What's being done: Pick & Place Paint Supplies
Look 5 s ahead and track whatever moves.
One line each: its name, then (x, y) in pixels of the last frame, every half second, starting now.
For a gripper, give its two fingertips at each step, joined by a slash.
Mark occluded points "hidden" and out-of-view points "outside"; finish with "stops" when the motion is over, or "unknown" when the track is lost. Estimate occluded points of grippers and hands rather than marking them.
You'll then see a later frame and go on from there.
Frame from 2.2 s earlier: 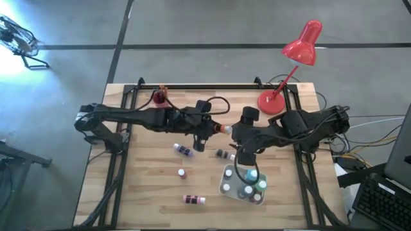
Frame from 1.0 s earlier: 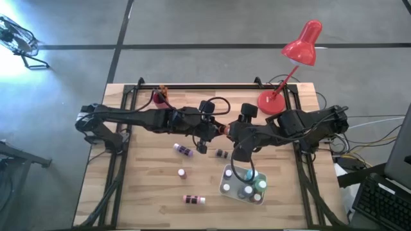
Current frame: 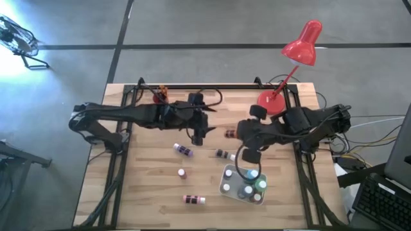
orange paint bottle: (234, 134) hidden hidden hidden hidden hidden hidden hidden hidden (240, 176) (240, 176)
robot's left gripper: (216, 111)/(216, 127) (201, 98)/(205, 114) (195, 96)/(199, 111) (194, 96)/(198, 111) (193, 98)/(197, 113) (193, 98)/(197, 113) (193, 98)/(197, 113) (193, 98)/(197, 113) (180, 108)/(182, 122) (168, 116)/(171, 129) (188, 127)/(188, 140)
robot's right gripper: (239, 136)/(240, 131) (244, 160)/(245, 155) (240, 174)/(241, 169) (239, 177)/(240, 172) (238, 177)/(240, 173) (241, 177)/(242, 172) (240, 179)/(243, 171) (238, 181)/(241, 169) (233, 169)/(236, 157) (237, 142)/(239, 131) (236, 124)/(241, 113)

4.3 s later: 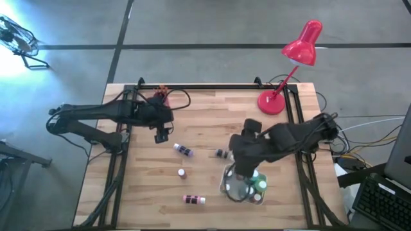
gray paint bottle: (225, 155) (225, 155) (225, 155) (225, 155) (225, 155) (225, 155) (223, 150) (218, 135) (217, 130) (224, 132) (227, 133)
robot's left gripper: (168, 114)/(171, 127) (177, 120)/(181, 133) (201, 131)/(199, 144) (215, 143)/(210, 154) (220, 147)/(215, 159) (222, 149)/(219, 159) (216, 147)/(215, 152) (214, 132)/(214, 137) (215, 131)/(214, 137) (224, 131)/(223, 137) (226, 131)/(224, 137)
robot's right gripper: (234, 153)/(237, 142) (236, 127)/(241, 116) (237, 123)/(242, 111) (242, 119)/(248, 106) (244, 117)/(250, 104) (244, 116)/(250, 102) (244, 116)/(249, 105) (245, 129)/(248, 116) (233, 141)/(234, 128) stops

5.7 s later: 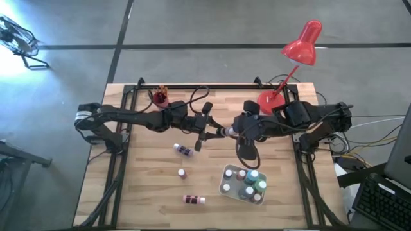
gray paint bottle: (227, 132) (227, 132) (227, 132) (227, 132) (227, 132) (231, 137) (237, 155) (235, 172) hidden hidden hidden
robot's left gripper: (226, 130)/(225, 136) (226, 130)/(225, 137) (226, 130)/(225, 136) (226, 130)/(225, 137) (226, 131)/(225, 137) (226, 129)/(223, 140) (207, 107)/(209, 124) (201, 103)/(205, 121) stops
robot's right gripper: (231, 136)/(232, 126) (230, 135)/(231, 127) (230, 137)/(231, 127) (230, 137)/(231, 128) (229, 136)/(231, 128) (233, 135)/(234, 129) (241, 158)/(241, 152) (240, 178)/(241, 172) (236, 182)/(237, 177) stops

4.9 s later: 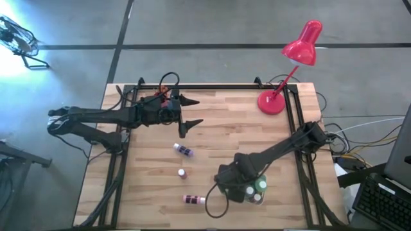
robot's left gripper: (199, 102)/(203, 119) (199, 102)/(203, 119) (200, 103)/(203, 120) (200, 104)/(203, 121) (199, 105)/(203, 122) (184, 121)/(187, 136) (170, 129)/(170, 144) (173, 135)/(170, 149) (188, 144)/(181, 158) (191, 147)/(184, 160) (189, 149)/(187, 156)
robot's right gripper: (235, 183)/(236, 178) (235, 180)/(236, 175) (234, 179)/(235, 174) (234, 180)/(235, 171) (236, 173)/(238, 164) (237, 156)/(238, 148) (236, 145)/(237, 139) (235, 143)/(237, 136) stops

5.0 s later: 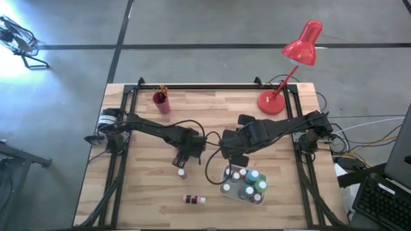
purple paint bottle: hidden hidden (202, 123) (193, 125) (189, 127) (193, 128) (194, 129) (195, 131) (205, 132) (218, 134) (231, 136)
robot's left gripper: (189, 149)/(187, 156) (192, 148)/(191, 152) (207, 122)/(207, 127) (179, 115)/(177, 121) (188, 119)/(185, 126) (189, 122)/(185, 130) (193, 123)/(189, 131) (192, 124)/(188, 132) (192, 124)/(189, 131) (199, 118)/(191, 133) (203, 109)/(198, 128)
robot's right gripper: (236, 141)/(237, 138) (239, 142)/(240, 138) (240, 135)/(242, 129) (225, 138)/(227, 129) (216, 143)/(219, 128) (213, 144)/(218, 127) (204, 143)/(209, 128) (203, 140)/(207, 128) (203, 133)/(206, 126) (210, 130)/(213, 123) (236, 143)/(237, 136)

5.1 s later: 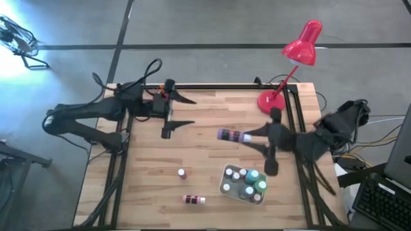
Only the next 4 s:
purple paint bottle: (234, 136) (238, 156) (232, 176) hidden hidden hidden hidden hidden hidden
robot's left gripper: (198, 104)/(196, 122) (181, 86)/(187, 102) (177, 85)/(184, 99) stops
robot's right gripper: (242, 143)/(243, 136) (246, 157)/(247, 152) (241, 177)/(242, 172) (239, 183)/(240, 178) (242, 182)/(244, 178) stops

